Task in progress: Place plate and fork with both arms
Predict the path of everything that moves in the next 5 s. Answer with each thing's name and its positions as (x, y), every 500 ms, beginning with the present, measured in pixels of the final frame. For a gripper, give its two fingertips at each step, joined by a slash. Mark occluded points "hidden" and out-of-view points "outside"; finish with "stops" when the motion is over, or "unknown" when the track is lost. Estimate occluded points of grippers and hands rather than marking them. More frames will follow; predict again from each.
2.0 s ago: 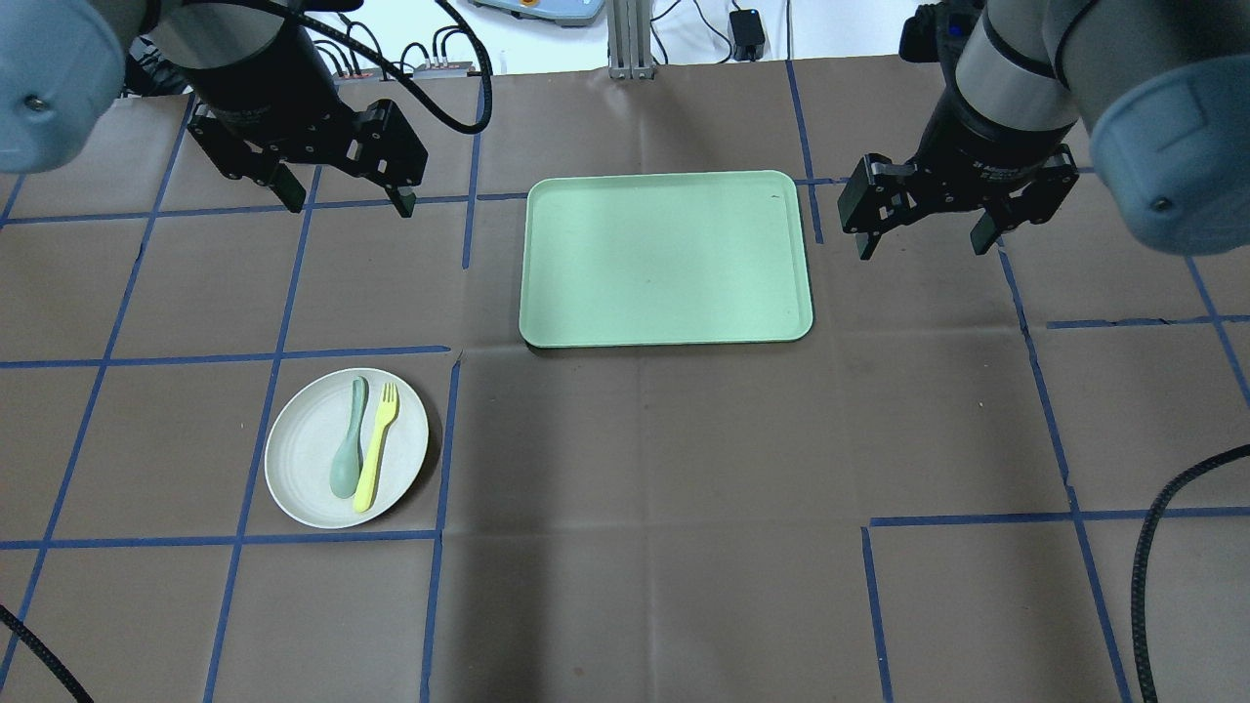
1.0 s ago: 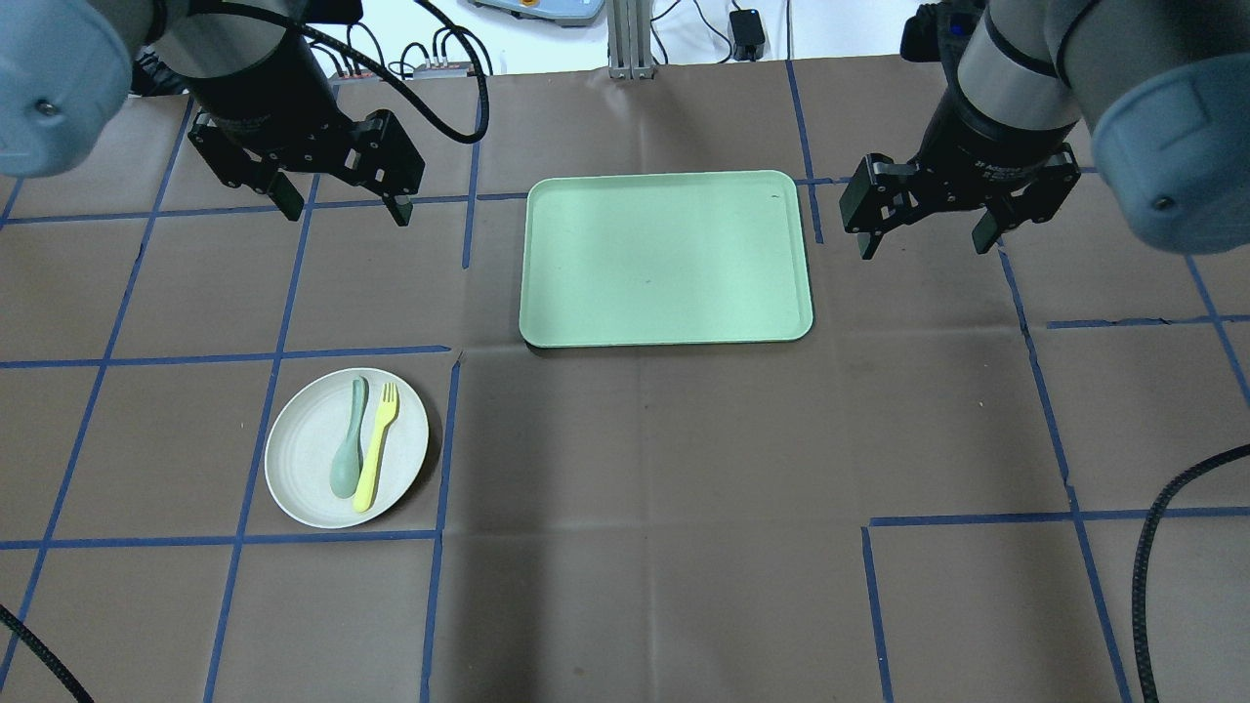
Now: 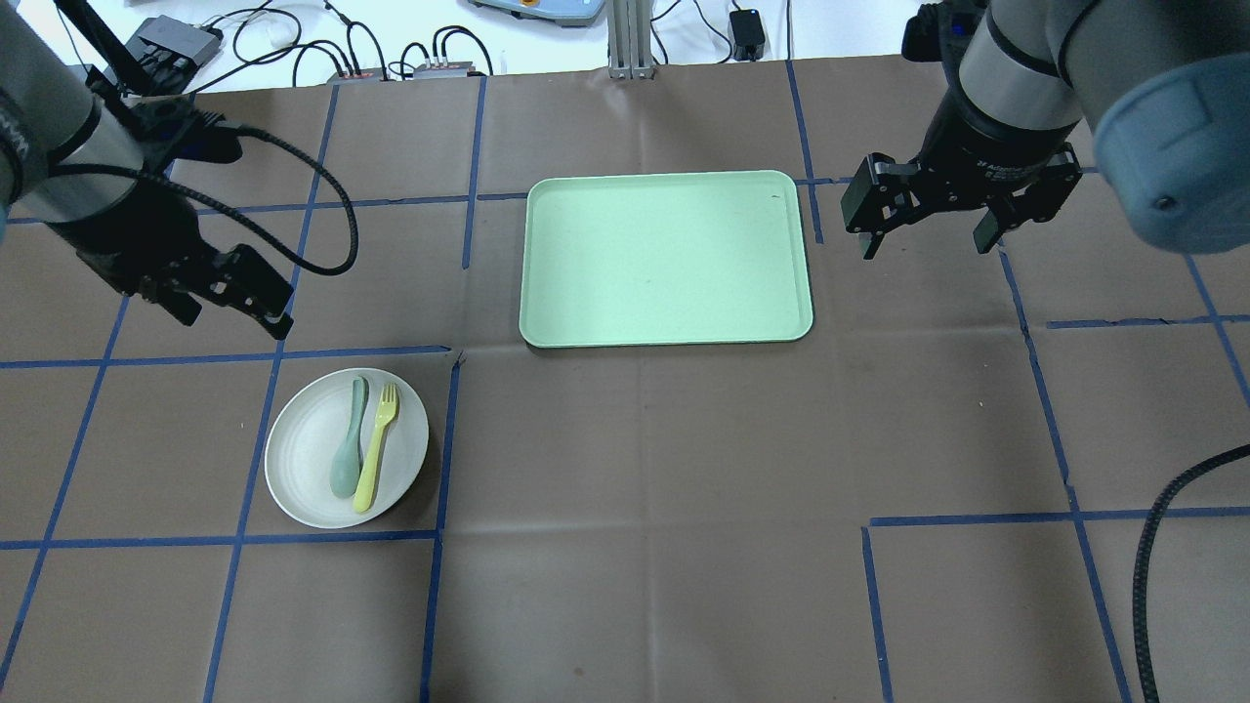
white round plate: (346, 447) (346, 447) (346, 447) (346, 447) (346, 447) (346, 447) (346, 447) (346, 447) (358, 426) (429, 356) (555, 275)
yellow plastic fork: (375, 447) (375, 447) (375, 447) (375, 447) (375, 447) (375, 447) (375, 447) (375, 447) (385, 423) (454, 352) (578, 273)
pale green spoon: (350, 439) (350, 439) (350, 439) (350, 439) (350, 439) (350, 439) (350, 439) (350, 439) (359, 418) (427, 350) (551, 273)
robot's left gripper: (200, 321)/(285, 332) (187, 403)/(259, 411) (236, 418)/(298, 425) (255, 428)/(312, 432) (274, 430)/(315, 431) (276, 430)/(312, 431) (270, 433)/(303, 433) (280, 435)/(291, 434) (285, 422)/(287, 422) (355, 361)/(357, 361) (480, 278)/(483, 278)

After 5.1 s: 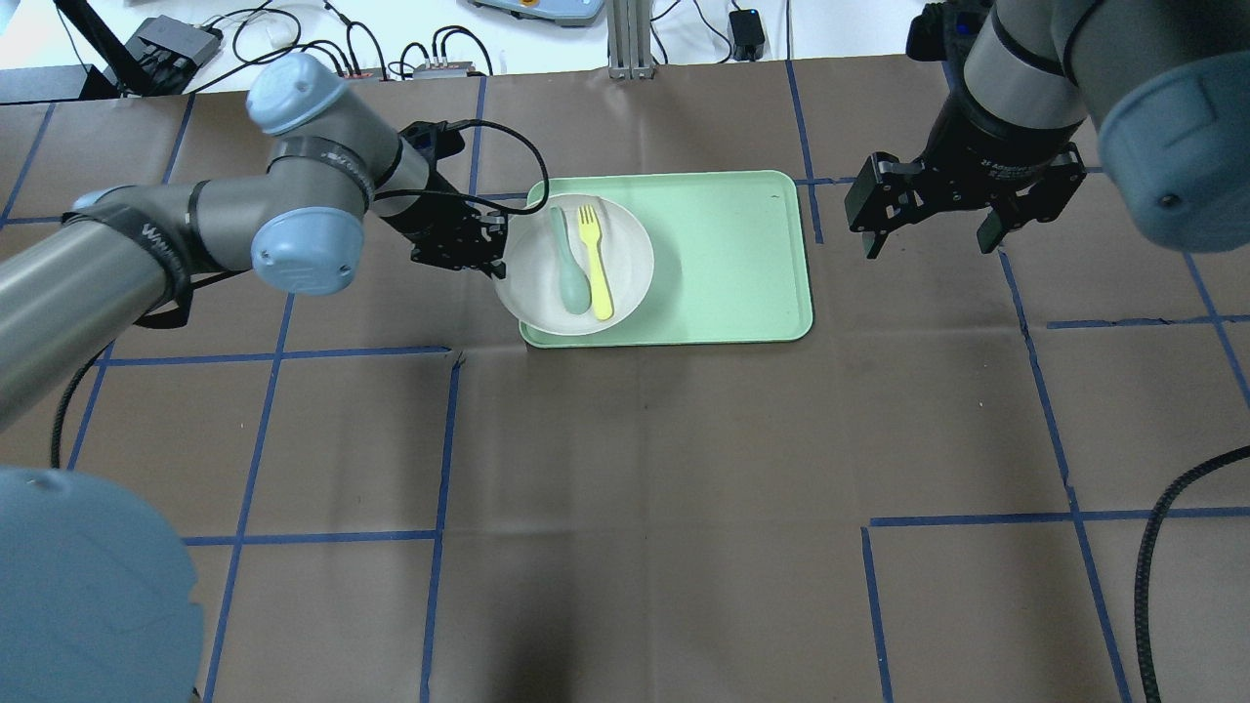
white round plate: (572, 264) (629, 234) (651, 223) stops
yellow plastic fork: (596, 262) (648, 234) (669, 221) stops
pale green spoon: (568, 262) (622, 234) (645, 223) stops
robot's left gripper: (496, 271)/(498, 271) (561, 239)/(563, 238) (581, 228)/(584, 227) (569, 239)/(595, 231) (510, 242)/(576, 228) (419, 268)/(509, 256) (344, 331)/(448, 323) (319, 356)/(425, 351) (313, 354)/(418, 349) (294, 351)/(397, 352) (282, 369)/(383, 368)
robot's right gripper: (873, 248)/(977, 244) (873, 248)/(977, 244) (873, 248)/(977, 244) (873, 249)/(977, 245) (873, 249)/(977, 245) (873, 253)/(976, 250) (865, 243)/(969, 239) (828, 192)/(925, 189) (709, 148)/(793, 145) (642, 174)/(716, 171) (656, 197)/(708, 195)

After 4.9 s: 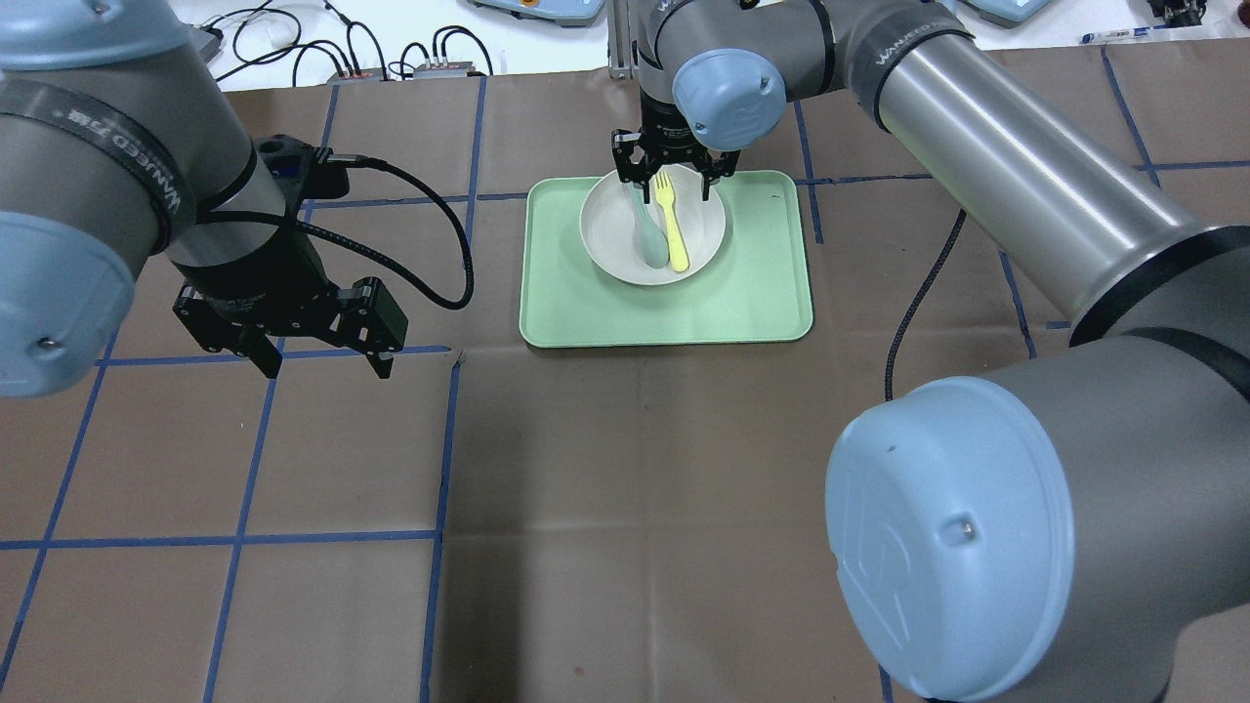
yellow plastic fork: (672, 223) (672, 223) (672, 223) (672, 223) (672, 223) (672, 223) (674, 223) (674, 220) (673, 212) (680, 207) (729, 202)
robot's left gripper: (283, 369)/(384, 368) (278, 348)/(380, 345) (278, 334)/(379, 333) (305, 321)/(400, 320) (324, 322)/(418, 318) (319, 321)/(415, 316) (318, 320)/(414, 315) (315, 320)/(412, 315) (304, 326)/(403, 322) (303, 332)/(401, 329) (293, 334)/(390, 328)
robot's right gripper: (650, 195)/(710, 192) (670, 210)/(711, 207) (671, 218)/(705, 216) (668, 221)/(700, 219) (666, 230)/(697, 227) (663, 233)/(693, 230) (669, 233)/(686, 232) (670, 231)/(685, 230) (669, 220)/(681, 219) (671, 215)/(684, 214) (723, 210)/(736, 209)

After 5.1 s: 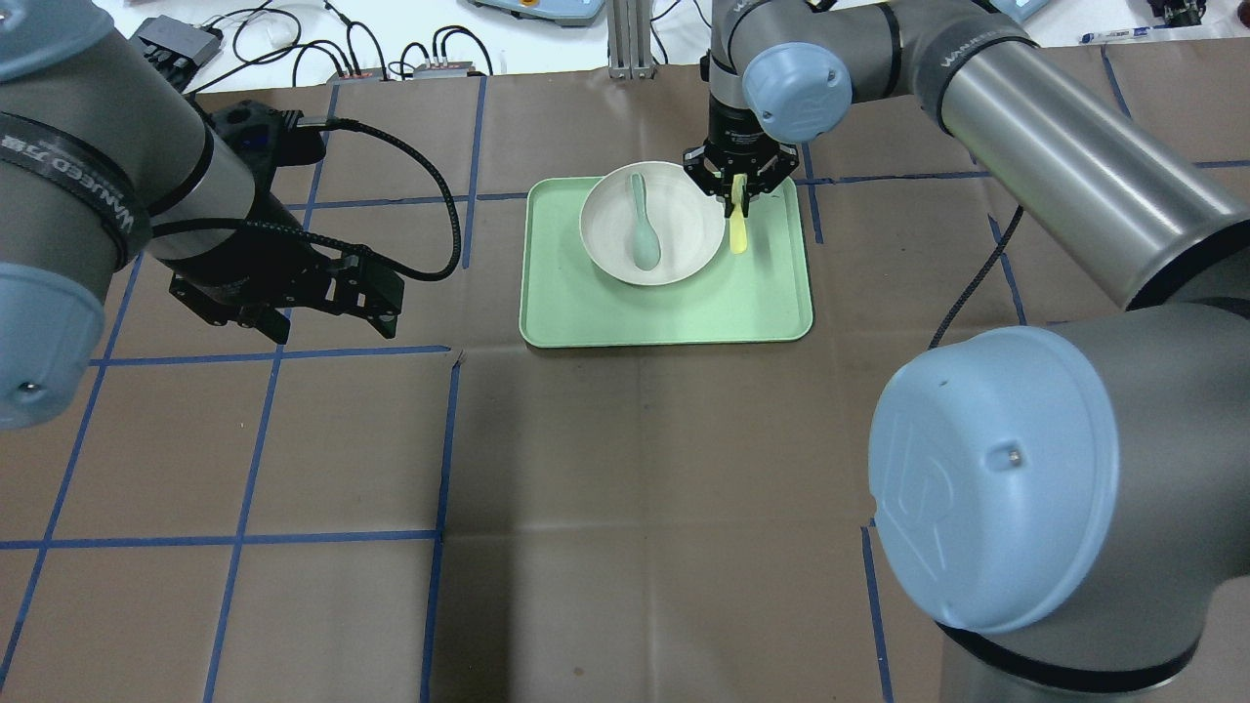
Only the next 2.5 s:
yellow plastic fork: (738, 201) (763, 220) stops
robot's right gripper: (732, 211)/(745, 211) (761, 229)/(773, 229) (756, 230)/(776, 229) (747, 205)/(811, 204) (815, 184)/(896, 176) (867, 216)/(964, 208)

